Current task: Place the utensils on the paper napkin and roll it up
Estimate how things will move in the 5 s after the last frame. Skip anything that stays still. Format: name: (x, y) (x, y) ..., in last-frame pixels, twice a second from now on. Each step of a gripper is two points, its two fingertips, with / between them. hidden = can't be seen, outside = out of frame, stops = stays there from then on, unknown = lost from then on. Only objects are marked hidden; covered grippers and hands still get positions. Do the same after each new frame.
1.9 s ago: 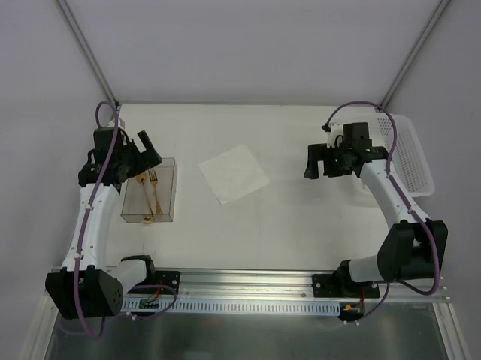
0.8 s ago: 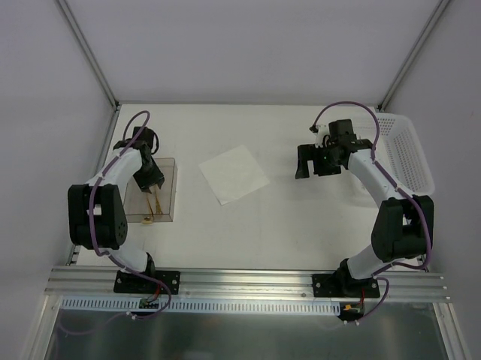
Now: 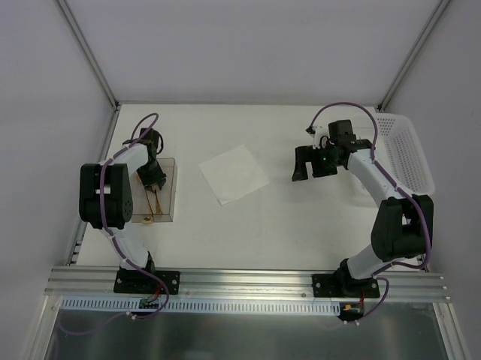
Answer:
gold fork: (156, 191) (160, 192) (160, 193) (166, 183) (171, 174) (186, 167) (218, 170) (250, 174) (251, 177) stops
white paper napkin: (234, 175) (234, 175) (234, 175) (238, 179) (242, 183) (245, 186) stops
robot's left gripper: (153, 191)/(159, 188) (157, 188)/(158, 188) (158, 190)/(159, 189) (157, 187)/(158, 187) (153, 173)/(154, 173) (187, 154)/(188, 154) (232, 154)/(233, 154) (252, 169)/(253, 169) (252, 172)/(253, 172) (250, 174)/(251, 174) (250, 178)/(251, 178)
robot's right gripper: (293, 179)/(313, 176) (268, 181)/(278, 179) (243, 180)/(251, 179) (241, 189)/(250, 187) (249, 193)/(257, 189) (258, 200)/(267, 196) (272, 178)/(289, 171) (299, 171)/(318, 171) stops

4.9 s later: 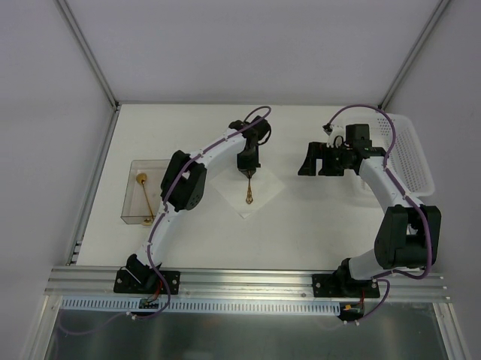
gold spoon: (147, 195) (147, 195) (147, 195) (147, 195) (147, 195) (147, 195) (147, 194) (149, 192) (162, 167) (199, 137) (234, 137)
robot's left gripper: (250, 177)/(251, 177) (248, 178)/(253, 178) (241, 166)/(252, 166) (163, 158)/(176, 154) (149, 193)/(158, 191) (142, 193)/(152, 189) (140, 189)/(149, 186) (147, 186)/(148, 185) (146, 155)/(147, 154) (203, 124)/(204, 124) (234, 120)/(234, 120)
robot's right gripper: (299, 173)/(318, 173) (299, 173)/(318, 173) (299, 173)/(317, 174) (289, 176)/(307, 176) (287, 177)/(305, 177) (287, 177)/(305, 177) (287, 178)/(305, 178) (287, 176)/(304, 175) (282, 162)/(298, 161) (249, 130)/(259, 132) (235, 128)/(241, 131)

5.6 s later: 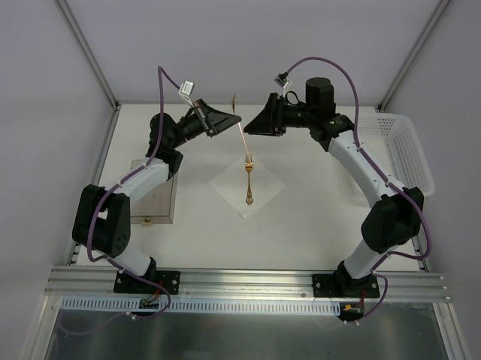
gold spoon: (241, 130) (245, 133) (249, 135) (250, 139) (256, 159) (248, 175) (243, 174) stops
robot's left gripper: (240, 117)/(240, 117) (245, 118)/(245, 118) (248, 120)/(248, 119) (244, 123)/(246, 119) (192, 131)/(203, 125) (180, 152)/(196, 140) (179, 158)/(196, 146) (178, 161)/(196, 148) stops
robot's right gripper: (244, 130)/(249, 132) (241, 132)/(244, 133) (243, 133)/(244, 134) (246, 137)/(246, 137) (255, 158)/(255, 158) (248, 174)/(248, 174) (243, 173)/(243, 173) (243, 174)/(243, 174) (242, 173)/(242, 173) (244, 173)/(245, 173) (243, 173)/(247, 174)

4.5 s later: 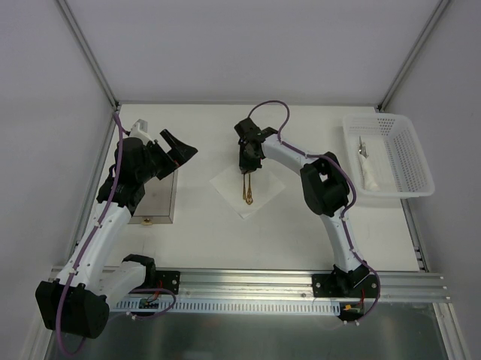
gold fork: (250, 179) (250, 179) (250, 179) (250, 179) (250, 179) (250, 179) (250, 181) (250, 185) stops
gold spoon: (244, 175) (244, 175) (244, 175) (244, 175) (244, 175) (244, 175) (244, 177) (244, 180) (243, 183) (243, 186) hidden
robot's left gripper: (178, 162)/(196, 149) (178, 162)/(196, 150) (182, 157)/(201, 150) (230, 175)/(238, 185) (245, 210)/(245, 220) (238, 211)/(238, 223) (245, 210)/(245, 219) (245, 215)/(245, 216) (250, 226)/(250, 227) (254, 215)/(254, 216) (254, 207)/(255, 207)
robot's right gripper: (244, 172)/(245, 173) (243, 173)/(247, 174) (239, 168)/(245, 169) (274, 149)/(288, 156) (286, 167)/(298, 170) (288, 168)/(300, 172) (289, 169)/(301, 173) (290, 170)/(301, 175) (291, 172)/(302, 177) (291, 177)/(301, 181) (290, 180)/(298, 184)

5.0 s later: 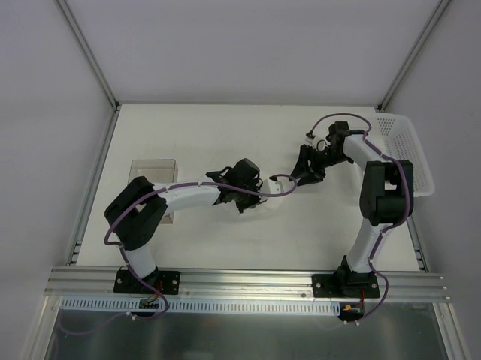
robot's left gripper: (254, 206)/(255, 207) (255, 204)/(255, 205) (256, 200)/(256, 202) (255, 197)/(257, 200) (255, 193)/(256, 197) (250, 186)/(256, 196) (250, 180)/(258, 187) (258, 204)/(260, 204) (256, 196)/(258, 196) stops
robot's right gripper: (289, 180)/(297, 184) (280, 191)/(282, 193) (272, 199)/(273, 200) (268, 200)/(268, 201) (264, 201)/(264, 202) stops

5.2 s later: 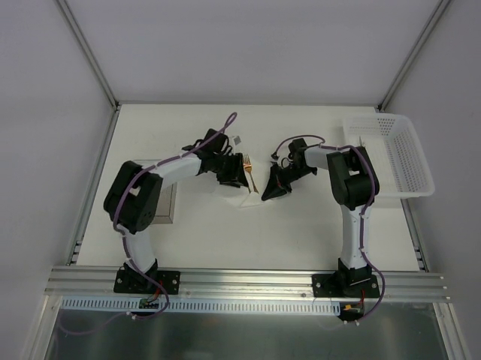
robot's left gripper: (241, 186)/(248, 185) (218, 203)/(228, 199) (214, 199)/(222, 193) (223, 189)/(230, 182) (224, 183)/(232, 175) (225, 181)/(233, 173) (222, 193)/(229, 187) (219, 194)/(227, 188) (232, 170)/(239, 168) (256, 195)/(258, 195) (254, 199)/(254, 198)

